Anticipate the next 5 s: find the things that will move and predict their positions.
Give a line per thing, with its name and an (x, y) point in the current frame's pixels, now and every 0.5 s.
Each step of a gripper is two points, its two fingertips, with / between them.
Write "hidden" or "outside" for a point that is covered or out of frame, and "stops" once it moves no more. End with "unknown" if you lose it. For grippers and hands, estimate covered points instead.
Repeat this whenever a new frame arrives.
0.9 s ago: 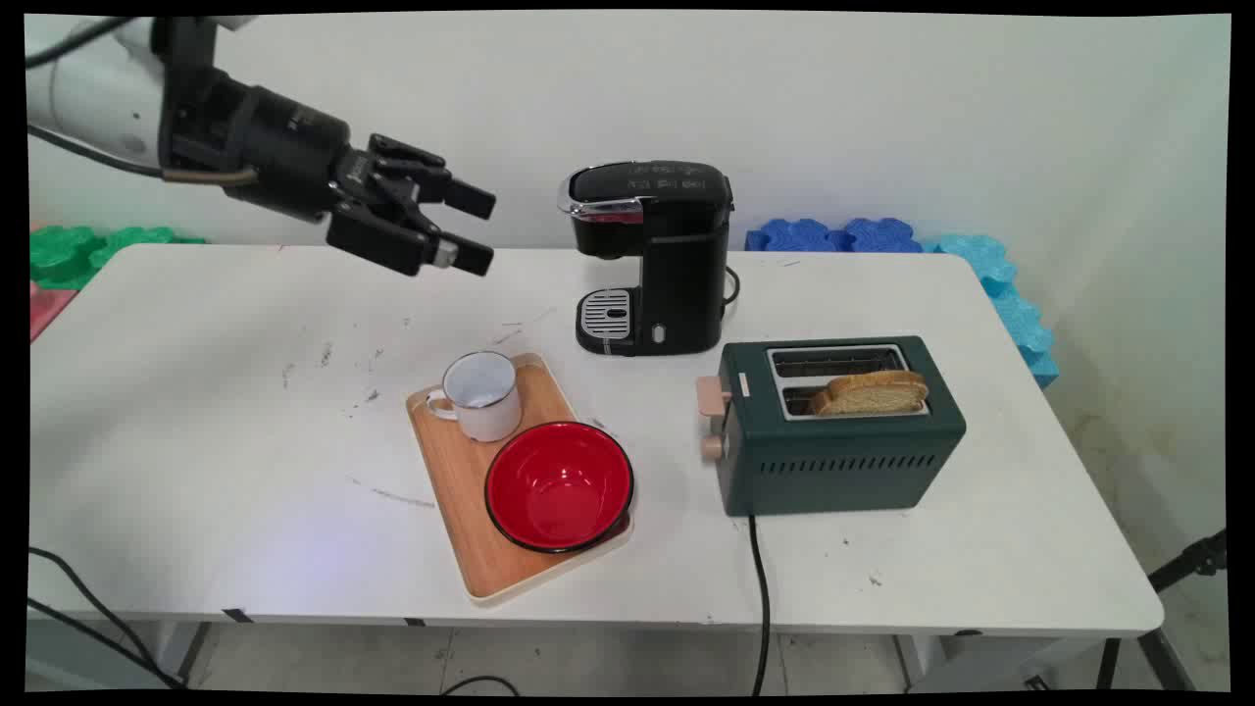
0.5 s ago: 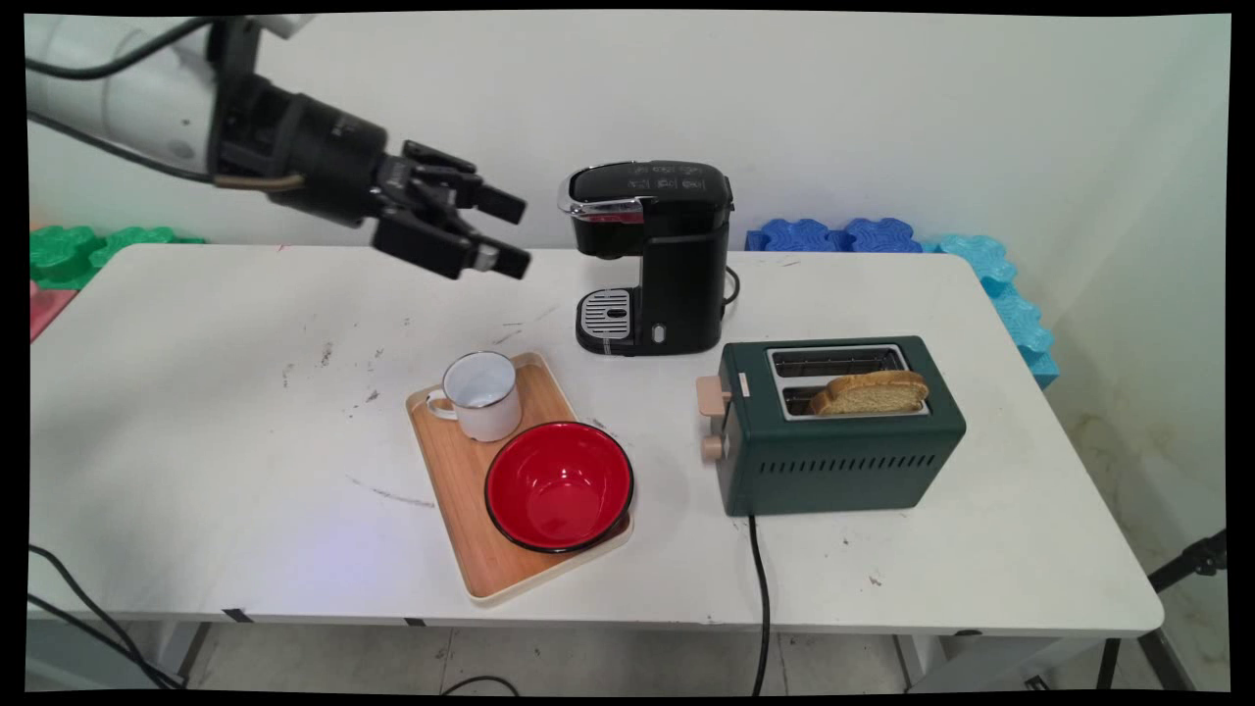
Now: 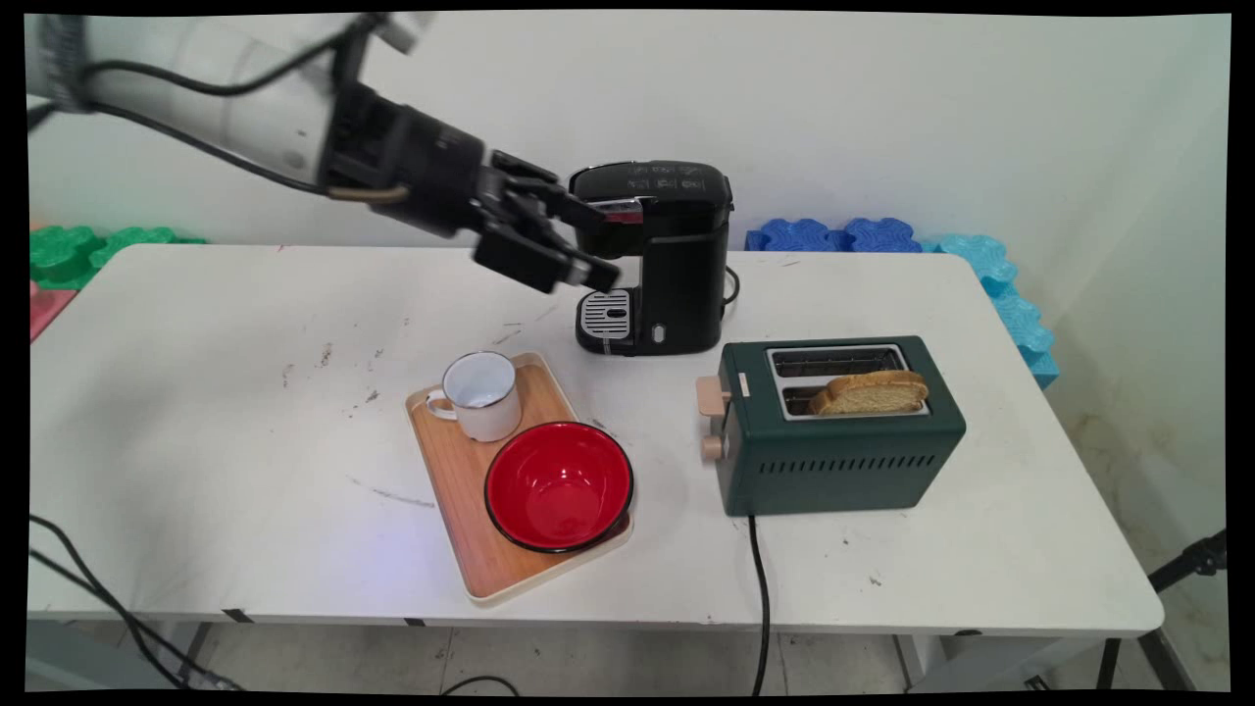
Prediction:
black robot gripper: (602, 222)/(616, 278) (681, 269)/(689, 312) (718, 324)/(708, 333) (721, 351)/(713, 359) (724, 371)/(716, 378) (724, 377)/(716, 384) (722, 378)/(716, 386) (718, 385)/(713, 393) (722, 391)/(716, 399) (722, 399)/(716, 407) (718, 406)/(712, 414)

